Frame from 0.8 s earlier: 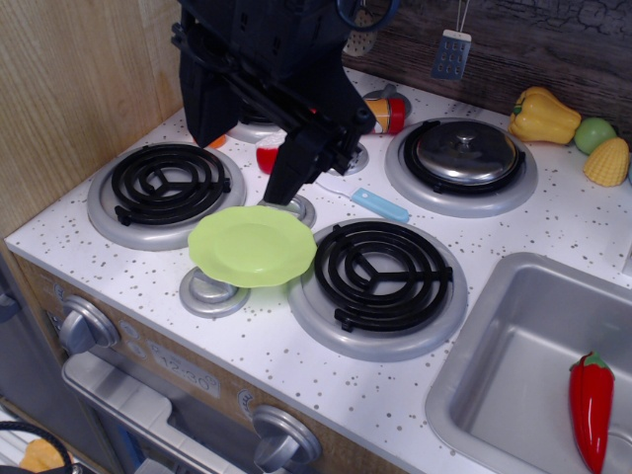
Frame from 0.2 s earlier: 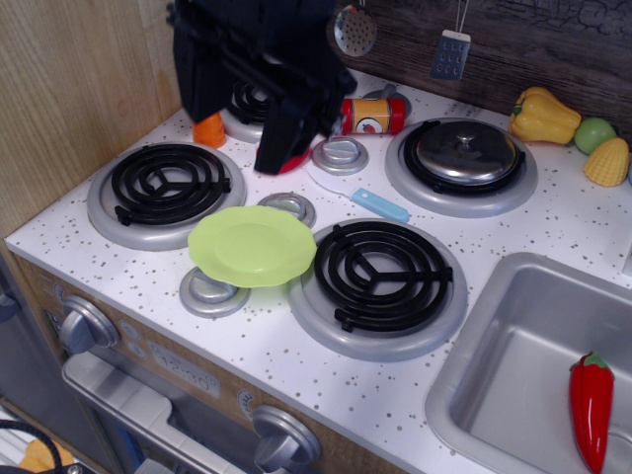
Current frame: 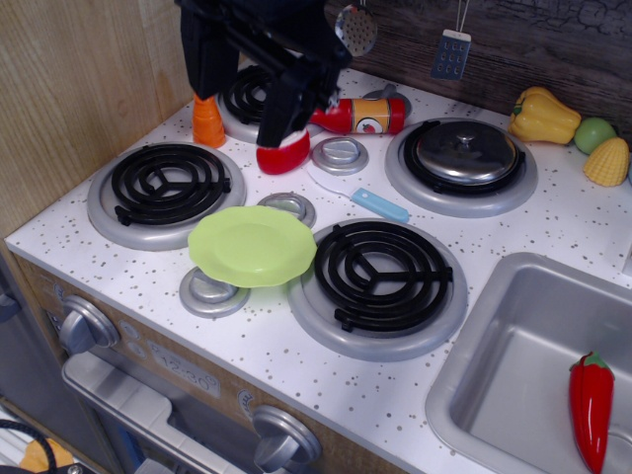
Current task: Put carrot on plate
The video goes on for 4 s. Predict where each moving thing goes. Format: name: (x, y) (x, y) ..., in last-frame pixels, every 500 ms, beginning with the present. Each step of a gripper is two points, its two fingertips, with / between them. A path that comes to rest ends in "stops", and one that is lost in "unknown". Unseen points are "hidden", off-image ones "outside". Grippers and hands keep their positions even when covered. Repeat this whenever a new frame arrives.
orange toy carrot: (207, 119) (207, 119) (207, 119) (207, 119) (207, 119) (208, 121) (211, 123) (214, 126) (219, 111)
black robot gripper: (203, 99)/(268, 147) (193, 67)/(239, 113) (181, 55)/(214, 99) (180, 85)/(207, 113) (179, 116)/(200, 126) (171, 126)/(190, 137) (175, 132)/(193, 145) (184, 133)/(195, 147) (190, 115)/(195, 127)

